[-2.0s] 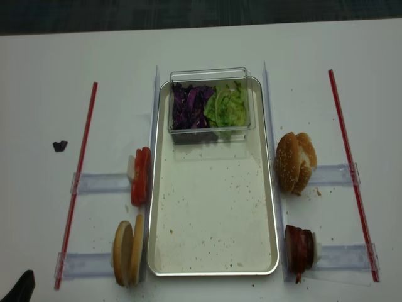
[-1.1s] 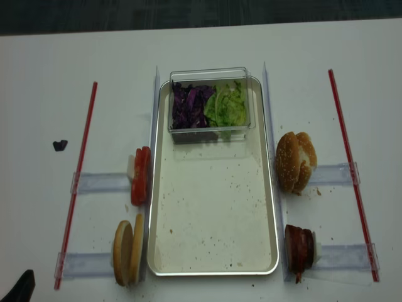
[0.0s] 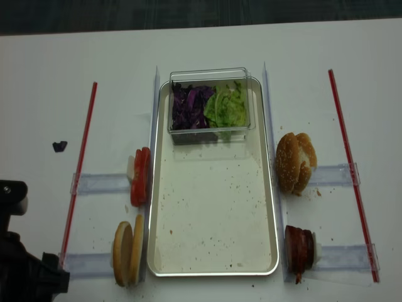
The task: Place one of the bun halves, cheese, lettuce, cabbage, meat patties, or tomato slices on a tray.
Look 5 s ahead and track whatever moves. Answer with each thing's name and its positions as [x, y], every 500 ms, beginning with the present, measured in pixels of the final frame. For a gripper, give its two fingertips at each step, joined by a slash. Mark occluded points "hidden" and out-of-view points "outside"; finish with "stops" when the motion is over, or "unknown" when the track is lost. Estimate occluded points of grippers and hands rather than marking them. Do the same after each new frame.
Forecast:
robot's left gripper: outside/[37, 278] [5, 255]/[42, 253] [4, 243]/[41, 241] [4, 244]/[41, 242] [7, 246]/[43, 244] [14, 246]/[50, 243] [22, 246]/[57, 242] [26, 245]/[60, 241] [56, 241]/[90, 239] [97, 238]/[132, 239] [129, 233]/[163, 237]

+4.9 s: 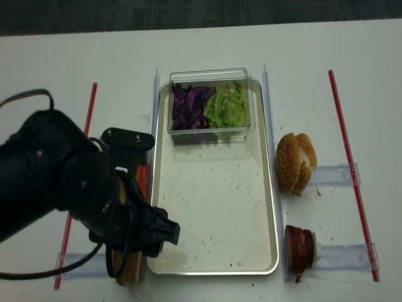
plain bun half: [136, 249] [136, 249] [136, 249] [135, 250] [134, 250] [133, 247] [139, 205] [138, 198] [142, 191] [146, 183] [163, 180]
robot's left gripper: [129, 231]/[163, 235] [129, 228]/[160, 231] [132, 239]/[159, 241] [127, 237]/[141, 239] [130, 238]/[135, 239] [129, 235]/[134, 236] [135, 191]/[139, 192] [132, 187]/[136, 188] [144, 172]/[148, 172] [143, 168]/[147, 168] [168, 170]/[172, 170]

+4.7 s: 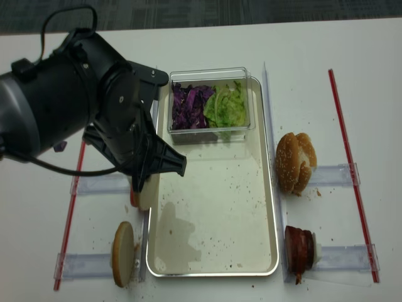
plain bun half: [147, 180] [172, 181] [198, 182] [209, 185] [210, 197] [210, 204] [207, 206] [205, 214] stops
robot's left gripper: [144, 168]/[148, 169] [190, 170]/[194, 170] [224, 170]/[228, 170] [225, 161]/[229, 161] [224, 186]/[227, 186] [227, 193]/[230, 193] [212, 190]/[233, 189] [202, 194]/[230, 193] [202, 194]/[230, 193] [210, 157]/[240, 157] [179, 144]/[211, 148]

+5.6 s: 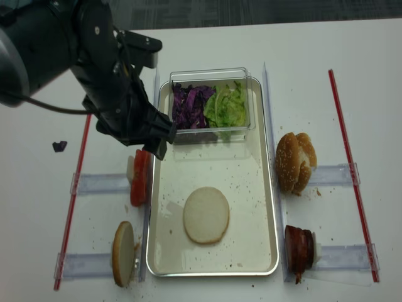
robot's left gripper: [129, 141]/[161, 148] [41, 135]/[75, 135] [1, 132]/[38, 132] outside/[13, 170] outside outside outside outside stops

